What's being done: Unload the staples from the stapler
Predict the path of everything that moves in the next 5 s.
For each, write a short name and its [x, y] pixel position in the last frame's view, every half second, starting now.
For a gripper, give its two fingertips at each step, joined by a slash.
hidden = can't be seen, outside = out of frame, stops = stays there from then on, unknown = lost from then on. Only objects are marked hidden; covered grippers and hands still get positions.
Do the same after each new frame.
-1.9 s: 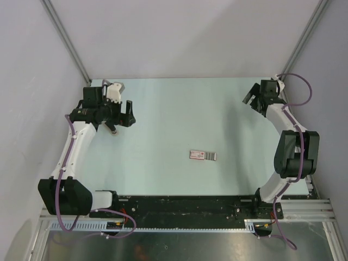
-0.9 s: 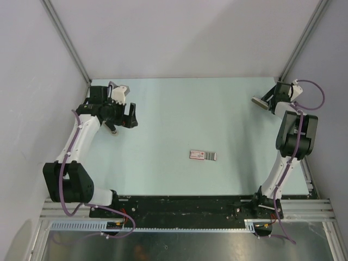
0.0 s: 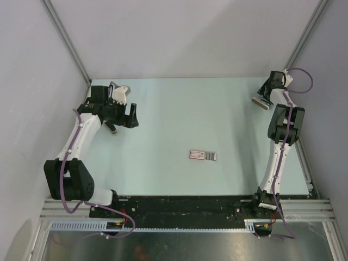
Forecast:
light blue and white stapler: [261, 102] [251, 110] [206, 130] [181, 141] [178, 142] [169, 153] [165, 162] stops
robot's left gripper: [122, 120]/[138, 124] [119, 116]/[135, 121] [118, 120]/[135, 126] [124, 123]/[139, 131] [139, 130]/[152, 140] [135, 128]/[149, 139] [131, 130]/[145, 140] [130, 132]/[144, 143] [139, 139]/[152, 152] [144, 144]/[156, 158] [138, 141]/[151, 153]
robot's right gripper: [263, 95]/[274, 103] [254, 104]/[262, 109] [208, 123]/[216, 126] [180, 135]/[190, 140] [181, 139]/[191, 140] [173, 153]/[182, 152] [167, 164]/[183, 163] [179, 141]/[189, 141] [191, 130]/[201, 131] [175, 157]/[187, 150] [171, 163]/[182, 155]

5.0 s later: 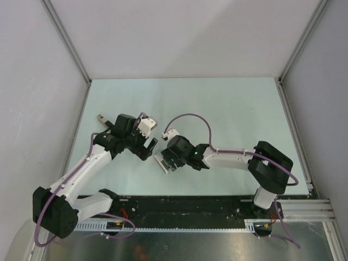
robot's left gripper: [138, 141]/[151, 153] [138, 141]/[151, 153] [138, 138]/[151, 150] [139, 136]/[152, 148] [148, 148]/[159, 159] [153, 149]/[164, 161] [157, 150]/[166, 161] [154, 153]/[161, 162] [154, 155]/[159, 161] [150, 152]/[156, 161] [146, 154]/[152, 163]
robot's right gripper: [171, 163]/[182, 155] [171, 165]/[179, 158] [173, 162]/[177, 160] [173, 159]/[177, 159] [170, 163]/[174, 163] [171, 164]/[175, 164] [171, 164]/[174, 164] [170, 165]/[174, 165] [170, 165]/[174, 165] [168, 168]/[171, 167] [167, 170]/[170, 170]

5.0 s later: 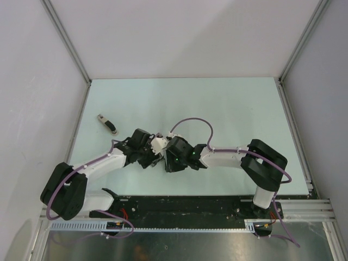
light blue and white stapler: [159, 158] [158, 157] [150, 152] [137, 147] [143, 148] [147, 161] [145, 163] [143, 170] stops
robot's left gripper: [147, 155]/[152, 163] [149, 160]/[149, 160] [135, 152]/[135, 153] [126, 146]/[127, 147] [132, 145]/[137, 151] [134, 152]/[142, 164] [102, 126]/[119, 134] [96, 127]/[114, 130] [86, 127]/[105, 127] [102, 125]/[119, 125] [105, 122]/[123, 121]
robot's right gripper: [167, 170]/[170, 170] [168, 171]/[171, 170] [163, 167]/[165, 165] [158, 161]/[161, 158] [158, 156]/[160, 155] [156, 154]/[156, 154] [151, 157]/[153, 156] [138, 154]/[147, 150] [118, 133]/[131, 124] [135, 143]/[147, 133] [136, 140]/[148, 130]

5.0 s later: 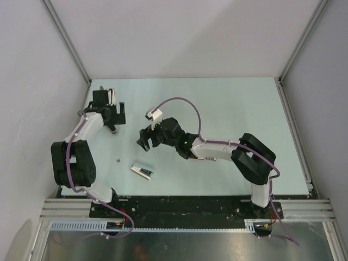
beige and black stapler: [108, 125] [108, 125] [109, 123] [142, 122] [160, 128] [162, 128] [162, 128] [162, 128] [162, 129] [164, 134] [166, 133]
robot's left gripper: [105, 123]/[123, 122] [109, 132]/[123, 128] [114, 131]/[119, 129] [144, 131]/[149, 131] [159, 137]/[166, 137] [146, 121]/[163, 122] [124, 127]/[141, 127] [122, 128]/[139, 129] [125, 132]/[141, 135] [142, 138]/[156, 145] [150, 142]/[162, 149]
robot's right gripper: [138, 141]/[149, 132] [143, 140]/[153, 132] [144, 140]/[151, 134] [155, 136]/[162, 131] [173, 127]/[180, 123] [166, 133]/[178, 127] [152, 129]/[163, 124] [159, 132]/[167, 128] [161, 130]/[165, 129] [165, 135]/[169, 135] [168, 134]/[172, 136]

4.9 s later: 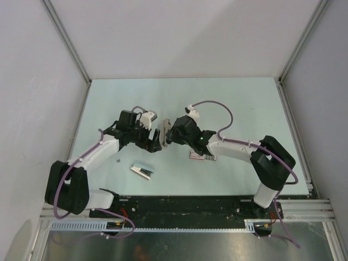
beige and black stapler: [166, 133] [165, 132] [163, 130] [166, 130] [171, 132] [176, 134] [178, 135] [177, 132] [177, 132] stops
robot's left gripper: [149, 141]/[161, 148] [156, 147]/[163, 151] [158, 147]/[162, 150] [157, 147]/[157, 147] [154, 144]/[154, 144] [153, 139]/[153, 139] [150, 133]/[150, 134] [150, 129]/[150, 129] [150, 129]/[150, 129] [151, 129]/[151, 129] [160, 136]/[161, 137]
robot's right gripper: [168, 134]/[172, 136] [165, 133]/[169, 135] [164, 133]/[167, 135] [164, 137]/[167, 139] [167, 139]/[171, 140] [176, 143]/[180, 143] [183, 147]/[186, 146] [188, 145]/[191, 143] [195, 144]/[198, 142] [193, 140]/[197, 138] [188, 114]/[188, 114]

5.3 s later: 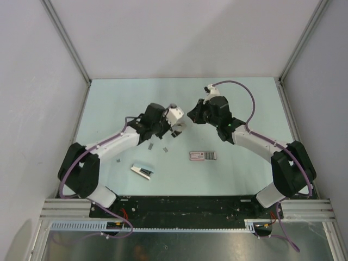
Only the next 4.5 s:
beige and black stapler: [175, 128] [167, 113] [169, 112] [169, 115] stops
red and white staple box: [203, 156] [203, 156] [203, 156] [203, 156] [202, 156] [199, 160] stops
robot's left gripper: [165, 128]/[166, 128] [162, 116]/[163, 116] [158, 118]/[161, 119] [149, 121]/[159, 126] [136, 131]/[149, 140] [132, 134]/[145, 144] [138, 136]/[150, 144] [147, 142]/[156, 148] [150, 144]/[154, 147] [151, 144]/[154, 146]
robot's right gripper: [189, 114]/[189, 114] [196, 117]/[196, 117] [213, 128]/[215, 129] [215, 142]/[222, 144] [208, 149]/[215, 152] [204, 156]/[211, 158] [212, 148]/[220, 150] [213, 141]/[220, 143] [214, 139]/[217, 140] [213, 139]/[215, 140]

